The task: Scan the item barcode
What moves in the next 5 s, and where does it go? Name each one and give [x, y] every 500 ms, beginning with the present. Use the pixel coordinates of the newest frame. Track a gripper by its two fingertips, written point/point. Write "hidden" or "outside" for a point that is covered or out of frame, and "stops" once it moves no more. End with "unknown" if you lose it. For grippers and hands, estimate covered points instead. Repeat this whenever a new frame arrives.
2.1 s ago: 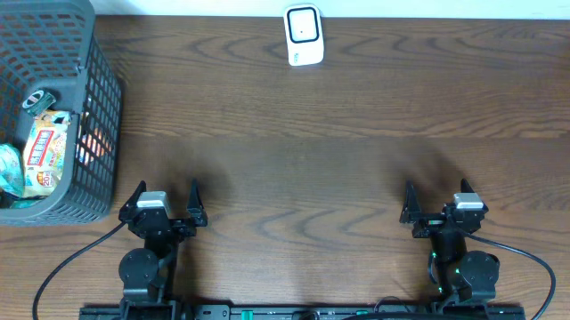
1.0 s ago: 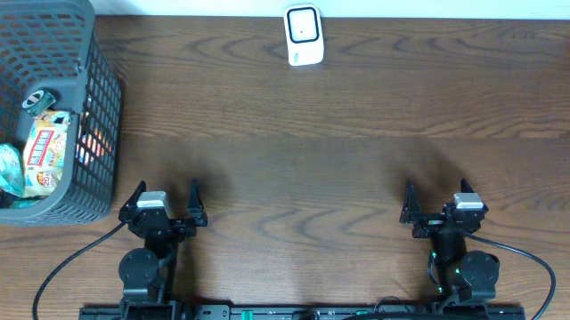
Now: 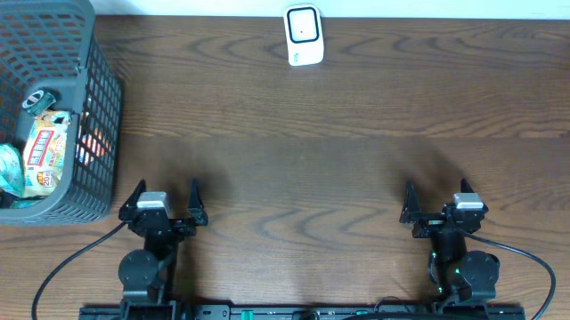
white and yellow wipes pack: [45, 155] [45, 155] [45, 155] hidden [45, 155] [45, 155] [45, 155] [45, 155] [83, 119] [129, 75] [201, 46]
robot's left gripper: [144, 181]/[193, 179] [145, 169]/[204, 187] [101, 100]/[171, 109] [20, 30]/[86, 19] outside/[4, 67] [3, 136]/[54, 124] [31, 146]/[77, 138] [35, 143]/[80, 136] [50, 146]/[61, 144] outside [202, 14]/[203, 13]

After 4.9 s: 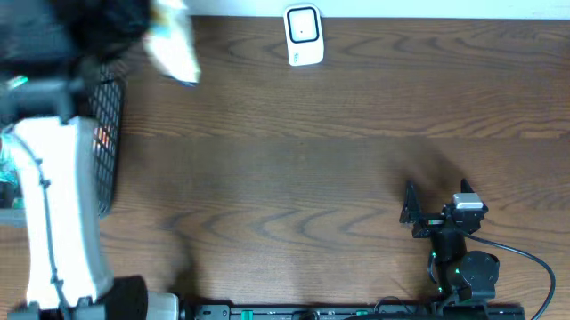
white and yellow wipes pack: [169, 37] [282, 90] [318, 125] [319, 125] [319, 118] [315, 118] stops
robot's left gripper: [150, 0]/outside [292, 101]/[323, 99] [325, 133]/[326, 133] [338, 85]/[340, 86] [305, 73]/[307, 73] [295, 112]/[296, 112] [337, 134]/[341, 135] [323, 83]/[331, 85] [276, 99]/[286, 101] [265, 86]/[275, 88] [286, 115]/[298, 117]

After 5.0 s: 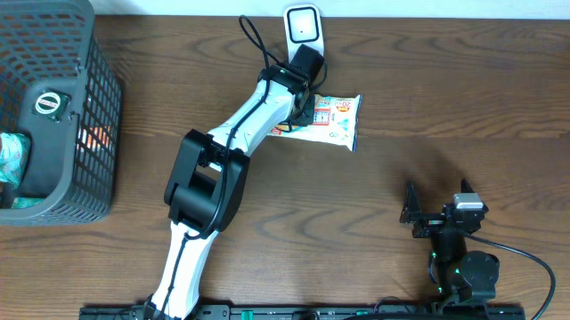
teal packet: [12, 158] [12, 158] [12, 158] [12, 158] [12, 158] hidden hidden hidden hidden [21, 162] [23, 126]
robot's left gripper: [286, 115]/[298, 116] [279, 86]/[294, 87] [79, 5]/outside outside outside/[17, 101] outside/[36, 135] [1, 148]/[36, 144] [1, 148]/[36, 143] [6, 155]/[38, 150] [25, 157]/[29, 156] [24, 118]/[28, 117]

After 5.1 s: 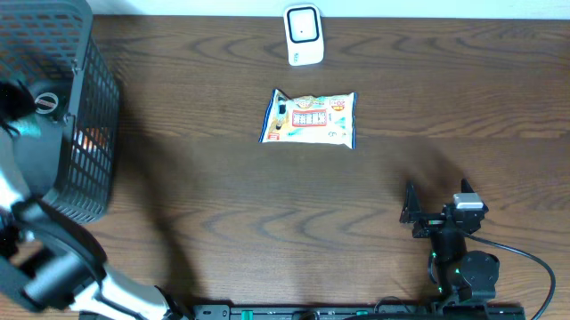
teal packet: [23, 121] [79, 45] [136, 44] [194, 71] [251, 98] stops
small orange packet: [90, 139] [90, 139] [90, 139] [90, 139] [90, 139] [90, 139] [90, 139] [90, 139] [90, 139] [86, 132] [57, 90]
robot's left gripper: [17, 101]/[21, 100] [42, 5]/[45, 3] [191, 19]/[194, 18] [248, 72]/[252, 72] [240, 88]/[265, 88] [153, 18]/[192, 14] outside/[19, 52] [37, 144]/[54, 114] [79, 156]/[90, 127] [87, 138]/[88, 135] outside

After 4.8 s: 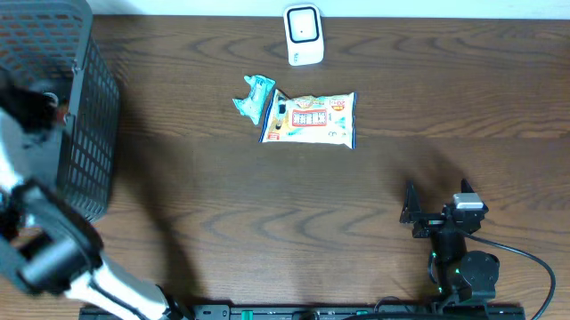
small orange packet: [61, 112] [50, 45] [185, 61] [221, 108] [229, 124] [233, 128] stops
robot's left gripper: [43, 115]/[44, 110] [27, 35]/[31, 31] [193, 51]/[198, 53] [219, 98]/[223, 99] [217, 111]/[233, 114] [205, 71]/[223, 74] outside/[20, 15] [13, 95]/[32, 75] [17, 101]/[38, 80] [38, 111]/[61, 93] [37, 118]/[60, 100]

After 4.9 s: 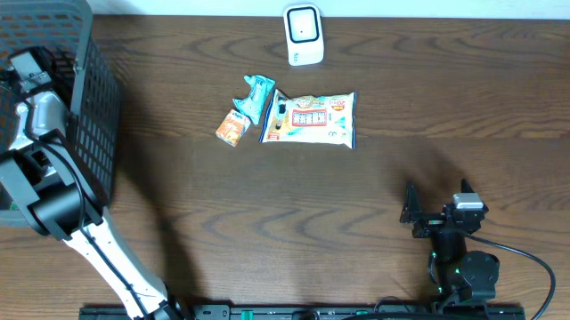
robot's left gripper: [37, 117]/[61, 100] [36, 118]/[55, 103] [27, 122]/[47, 106] outside outside [196, 43]/[221, 52] [205, 77]/[227, 84] [199, 74]/[233, 83] [87, 7]/[139, 2] [3, 113]/[28, 87] [23, 174]/[47, 146]

